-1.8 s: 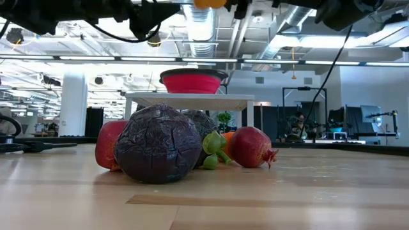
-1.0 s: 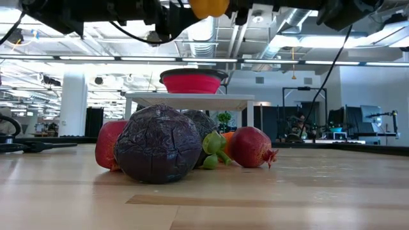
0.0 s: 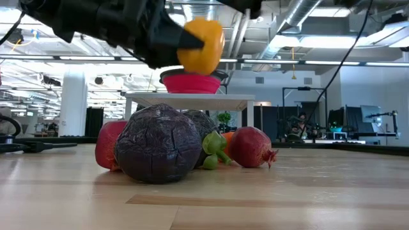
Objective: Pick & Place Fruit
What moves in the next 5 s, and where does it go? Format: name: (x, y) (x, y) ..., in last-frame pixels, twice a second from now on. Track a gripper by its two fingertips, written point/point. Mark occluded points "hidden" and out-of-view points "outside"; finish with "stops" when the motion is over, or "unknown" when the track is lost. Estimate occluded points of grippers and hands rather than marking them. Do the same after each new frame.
yellow bell pepper: (201, 46) (184, 25) (180, 41) (181, 63) (180, 69) (180, 73) (180, 75) hidden hidden hidden hidden
robot's left gripper: (198, 61)/(202, 49) (172, 23)/(181, 12) (176, 50)/(186, 48) (175, 72)/(185, 72) (173, 75)/(183, 74) (172, 75)/(184, 74) (171, 74)/(183, 73) (169, 75)/(181, 74) (170, 73)/(182, 71) (170, 72)/(184, 70) (182, 19)/(186, 6)
robot's right gripper: outside outside/(217, 13) outside/(207, 17) outside/(208, 14) outside/(208, 15) outside/(208, 16) outside/(208, 16) outside/(208, 16) outside/(208, 16) outside/(208, 16) (201, 20)/(211, 35)

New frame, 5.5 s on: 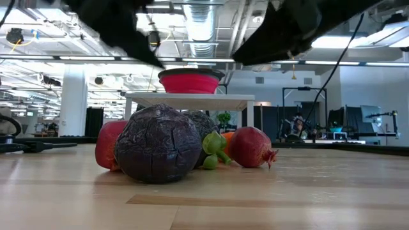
small dark round fruit: hidden hidden hidden (197, 46) (189, 37) (187, 56) hidden hidden hidden hidden hidden
robot's left gripper: (166, 72)/(160, 68) (177, 132)/(181, 136) (186, 133)/(191, 135) (192, 81)/(196, 75) (179, 28)/(188, 24) (180, 63)/(189, 61) (179, 70)/(191, 69) (181, 50)/(192, 46) (174, 45)/(173, 33) (141, 92)/(137, 76) (143, 94)/(141, 80)
robot's right gripper: (234, 59)/(242, 65) (236, 52)/(246, 57) (235, 50)/(246, 56) (234, 49)/(245, 56) (227, 50)/(240, 57) (227, 46)/(240, 54) (227, 45)/(240, 53) (226, 49)/(239, 57) (226, 92)/(232, 92) (236, 119)/(227, 116) (236, 136)/(226, 130)

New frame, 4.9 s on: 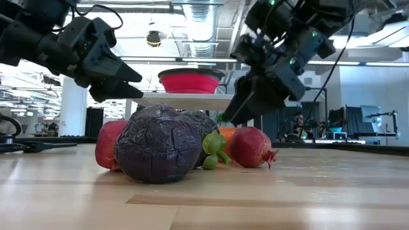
orange sweet potato: (224, 140) (218, 109) (212, 78) (205, 47) (206, 38) (206, 46) (205, 57) (204, 59) (204, 62) (205, 65) (205, 71)
robot's right gripper: (232, 125)/(223, 121) (235, 153)/(230, 148) (207, 124)/(209, 123) (195, 44)/(200, 58) (193, 29)/(201, 40) (203, 54)/(206, 48) (209, 67)/(205, 57) (208, 68)/(204, 59) (207, 70)/(204, 61) (208, 72)/(206, 63) (208, 73)/(206, 62)

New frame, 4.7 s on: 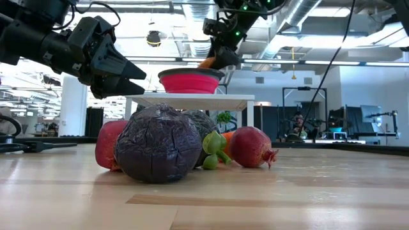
red pomegranate: (251, 147) (251, 147) (251, 147) (251, 147) (251, 147) (236, 147) (228, 148) (224, 147) (222, 146) stops
green artichoke sprig: (215, 149) (215, 149) (215, 149) (215, 149) (215, 149) (205, 151) (199, 151) (195, 151) (190, 150) stops
large dark wrinkled vegetable: (192, 139) (192, 139) (192, 139) (192, 139) (192, 139) (187, 139) (181, 139) hidden hidden hidden hidden
robot's left gripper: (144, 91)/(146, 78) (144, 91)/(146, 78) (145, 90)/(146, 77) (145, 90)/(146, 77) (146, 90)/(147, 76) (147, 90)/(149, 77) (147, 90)/(149, 77) (149, 82)/(150, 68) stops
robot's right gripper: (208, 72)/(206, 63) (209, 70)/(208, 60) (214, 53)/(217, 46) (235, 48)/(236, 47) (272, 73)/(261, 86) (246, 150)/(243, 150) (245, 157)/(244, 158) (243, 138)/(243, 139) (242, 141)/(242, 143) (236, 140)/(237, 146) (222, 127)/(216, 134)

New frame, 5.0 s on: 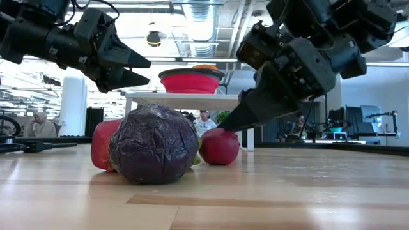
red pomegranate: (219, 146) (219, 146) (222, 133) (217, 77) (214, 75) (212, 73) hidden hidden hidden (187, 11) (189, 42)
robot's left gripper: (149, 81)/(150, 66) (149, 81)/(151, 66) (152, 75)/(151, 58) (199, 75)/(205, 52) (211, 83)/(216, 60) (210, 82)/(213, 68) (206, 56)/(207, 39) outside outside (192, 4)/outside (185, 44)/(178, 35)
robot's right gripper: (222, 127)/(216, 134) (218, 152)/(207, 151) (227, 151)/(223, 151) (208, 81)/(213, 81) (207, 80)/(213, 80) (203, 81)/(209, 82) (215, 104)/(222, 103) outside/(204, 1) outside outside/(182, 2) (187, 54)/(192, 64)

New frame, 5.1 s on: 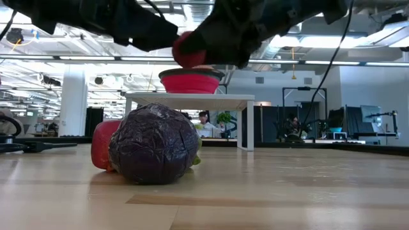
red pomegranate: (190, 50) (186, 47) (189, 53) (187, 45) (178, 16) (170, 50) hidden hidden hidden hidden hidden
robot's left gripper: (184, 42)/(177, 32) (186, 54)/(178, 39) (192, 54)/(187, 44) (191, 53)/(188, 46) (175, 6)/outside (169, 50)/(175, 47) (170, 73)/(176, 72) (167, 75)/(177, 73) (174, 21)/(180, 16) (164, 60)/(160, 54) (170, 143)/(172, 148)
robot's right gripper: (181, 52)/(187, 62) (177, 48)/(182, 59) (178, 53)/(184, 62) (186, 75)/(194, 84) (195, 84)/(209, 90) (181, 60)/(196, 71) (182, 62)/(196, 71) (181, 62)/(196, 72) (184, 61)/(199, 70) (229, 77)/(245, 83) (227, 80)/(244, 88)

